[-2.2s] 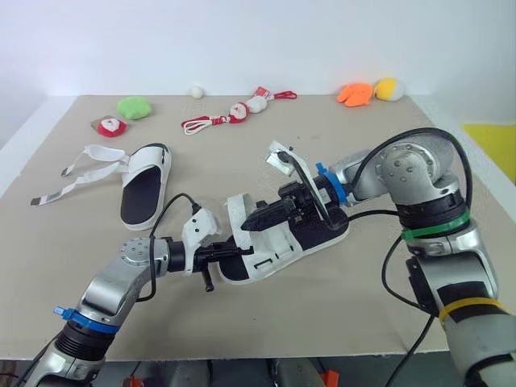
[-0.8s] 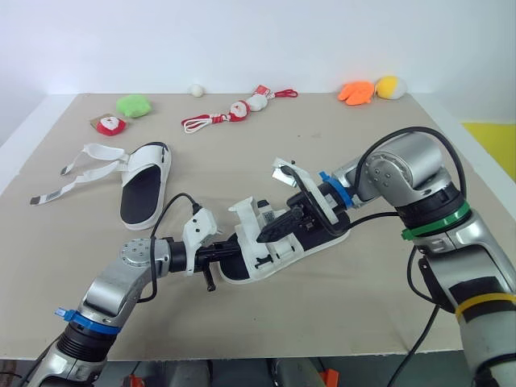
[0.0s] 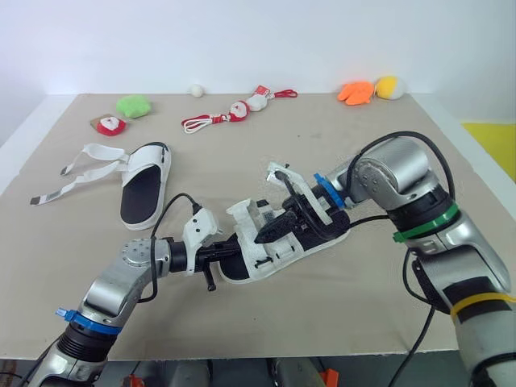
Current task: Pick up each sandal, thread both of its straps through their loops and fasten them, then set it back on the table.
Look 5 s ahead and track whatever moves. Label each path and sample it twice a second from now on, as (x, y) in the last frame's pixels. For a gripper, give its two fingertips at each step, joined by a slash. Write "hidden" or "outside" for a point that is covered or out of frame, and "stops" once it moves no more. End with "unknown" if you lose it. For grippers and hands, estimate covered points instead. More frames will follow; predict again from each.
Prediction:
right gripper: (255, 242)/(256, 239) (252, 240)/(254, 237) (258, 240)/(260, 237) (260, 243)/(262, 239) (264, 252)/(266, 248) (266, 260)/(268, 257) (265, 272)/(266, 268) (263, 283)/(264, 279) (263, 283)/(264, 279) (276, 292)/(277, 289) (289, 322)/(289, 318)

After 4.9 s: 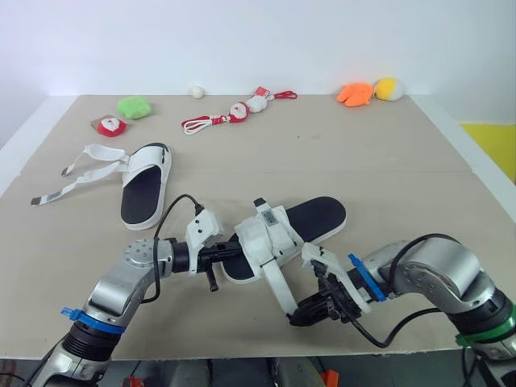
white and black sandal: (281, 239) (281, 239) (281, 239) (281, 239) (283, 239) (283, 239) (282, 239) (281, 236) (280, 235) (280, 235) (281, 223)
left gripper: (253, 250)/(252, 247) (253, 251)/(252, 247) (253, 251)/(252, 248) (254, 252)/(252, 249) (255, 252)/(253, 249) (256, 252)/(254, 249) (256, 252)/(254, 249) (256, 252)/(254, 248) (254, 251)/(252, 248) (253, 251)/(252, 248) (251, 249)/(235, 224)
right gripper: (290, 323)/(290, 318) (284, 316)/(285, 314) (278, 308)/(280, 309) (271, 291)/(273, 292) (250, 244)/(251, 241) (241, 217)/(243, 214) (240, 217)/(242, 214) (243, 214)/(244, 210) (262, 212)/(263, 208) (263, 219)/(265, 216) (270, 210)/(273, 207)

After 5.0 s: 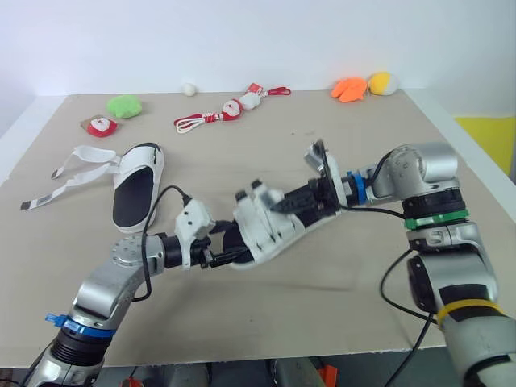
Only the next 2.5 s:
white and black sandal: (281, 223) (390, 152) (396, 170) (401, 177) (402, 177) (405, 178)
white and black sandal: (135, 185) (139, 184) (136, 185) (138, 184) (140, 184) (167, 187)
left gripper: (251, 249)/(235, 224) (249, 219)/(228, 192) (217, 195)/(191, 168) (158, 191)/(129, 160) (141, 184)/(122, 165) (181, 168)/(173, 164)
right gripper: (270, 210)/(273, 207) (385, 140)/(389, 136) (413, 123)/(418, 114) (340, 155)/(350, 129) (280, 178)/(291, 142) (282, 175)/(293, 142)

